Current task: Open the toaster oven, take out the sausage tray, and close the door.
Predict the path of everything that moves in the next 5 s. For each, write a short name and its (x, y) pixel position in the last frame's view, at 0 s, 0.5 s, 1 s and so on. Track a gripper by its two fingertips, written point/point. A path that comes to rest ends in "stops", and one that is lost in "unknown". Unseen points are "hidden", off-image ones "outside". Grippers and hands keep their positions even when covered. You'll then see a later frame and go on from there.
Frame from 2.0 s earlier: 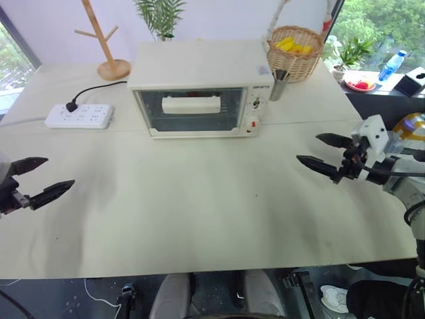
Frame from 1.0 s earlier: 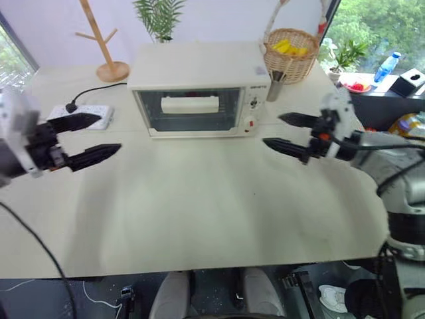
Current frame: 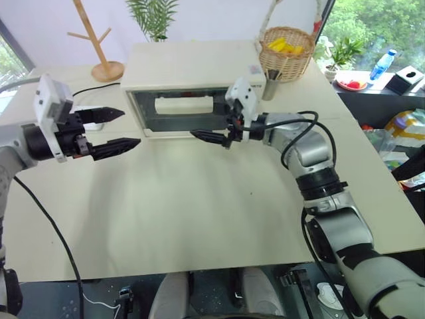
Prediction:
glass oven door with white handle: (185, 112) (179, 124) (176, 131) (176, 135) (181, 146) (183, 158) (182, 158) (181, 158) (181, 158) (178, 159) (177, 159)
silver baking tray: (187, 102) (183, 104) (180, 104) (180, 104) (184, 105) (185, 105) (184, 105) (183, 105) (182, 105) (179, 105) (176, 105)
red sausage: (185, 100) (181, 101) (178, 102) (178, 102) (181, 102) (182, 102) (182, 102) (180, 102) (179, 102) (176, 102) (173, 102)
left gripper: (125, 113)/(141, 140) (134, 101)/(147, 123) (145, 105)/(149, 114) (150, 122)/(150, 125) (158, 142)/(159, 144) (164, 156)/(167, 161) (152, 143)/(162, 157) (136, 120)/(153, 144) (126, 119)/(146, 141) (118, 117)/(139, 139) (118, 116)/(140, 138)
right gripper: (207, 106)/(190, 132) (203, 126)/(187, 152) (201, 137)/(184, 163) (214, 150)/(198, 175) (238, 158)/(224, 184) (243, 147)/(229, 174) (243, 139)/(227, 164) (239, 123)/(222, 149) (213, 110)/(204, 134) (191, 100)/(189, 122) (192, 110)/(191, 117)

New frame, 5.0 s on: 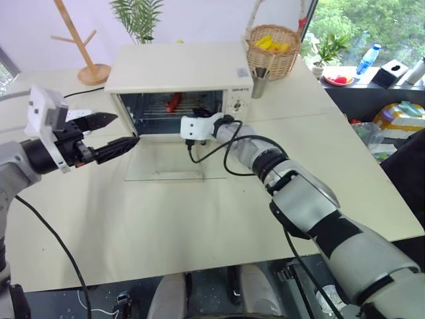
silver baking tray: (176, 105) (177, 105) (174, 108) (172, 111) (170, 113) (169, 114) (170, 112) (169, 112) (170, 112) (169, 113) (167, 120)
red sausage: (173, 102) (175, 102) (172, 105) (170, 107) (168, 110) (168, 111) (169, 108) (168, 108) (168, 108) (168, 109) (167, 116)
left gripper: (118, 116)/(140, 138) (125, 116)/(147, 138) (131, 110)/(146, 131) (133, 103)/(145, 123) (133, 102)/(146, 121) (134, 101)/(147, 120) stops
right gripper: (192, 110)/(191, 117) (192, 113)/(191, 116) (189, 117)/(189, 120) (187, 120)/(187, 122) (183, 121)/(183, 123) (179, 118)/(179, 122) (180, 115)/(180, 123) (178, 113)/(179, 127) (180, 117)/(180, 124) (180, 122)/(180, 125) (177, 133)/(177, 136)

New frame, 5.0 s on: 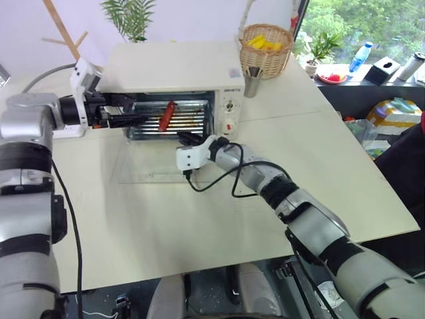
silver baking tray: (167, 120) (168, 126) (169, 123) (168, 123) (167, 121) (166, 122) (169, 139) (172, 152) (171, 159) (167, 162) (169, 165)
red sausage: (167, 116) (167, 122) (168, 120) (166, 119) (165, 118) (164, 120) (166, 136) (168, 149) (167, 155) (164, 158) (168, 158)
left gripper: (136, 100)/(149, 118) (138, 100)/(149, 118) (138, 99)/(150, 117) (137, 99)/(149, 117) (137, 99)/(149, 117) (136, 101)/(147, 118) (132, 113)/(137, 121) (120, 130)/(119, 132) (117, 163)/(116, 173) (149, 167)/(148, 170) (151, 170)/(151, 172)
right gripper: (177, 133)/(177, 136) (181, 143)/(181, 146) (184, 136)/(186, 143) (188, 124)/(189, 136) (190, 121)/(190, 124) (189, 126)/(190, 128) (192, 139)/(193, 141) (196, 150)/(197, 152) (197, 153)/(197, 155) (195, 154)/(195, 157) (198, 156)/(199, 159)

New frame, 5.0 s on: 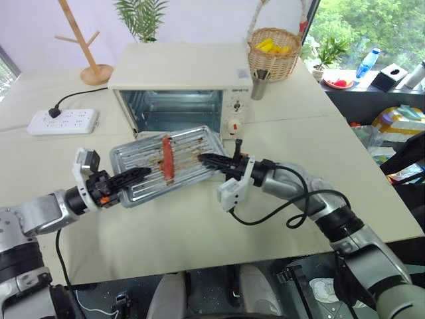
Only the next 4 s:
glass oven door with white handle: (178, 159) (180, 159) (181, 159) (181, 159) (179, 157) (180, 137) (181, 113) (177, 113) (174, 112)
silver baking tray: (169, 165) (131, 174) (84, 184) (46, 187) (35, 182) (46, 181) (83, 186) (135, 191) (176, 195)
red sausage: (168, 158) (131, 168) (85, 179) (43, 184) (28, 179) (42, 177) (86, 181) (140, 187) (188, 193)
left gripper: (151, 170)/(151, 172) (118, 183)/(118, 185) (76, 198)/(77, 200) (39, 206)/(40, 208) (24, 200)/(26, 203) (37, 197)/(38, 200) (74, 195)/(75, 198) (121, 191)/(121, 193) (158, 185)/(157, 187)
right gripper: (198, 156)/(199, 159) (213, 156)/(213, 160) (231, 154)/(230, 161) (237, 162)/(237, 164) (226, 163)/(226, 165) (217, 156)/(216, 164) (227, 157)/(222, 177) (250, 171)/(241, 197) (270, 182)/(258, 213)

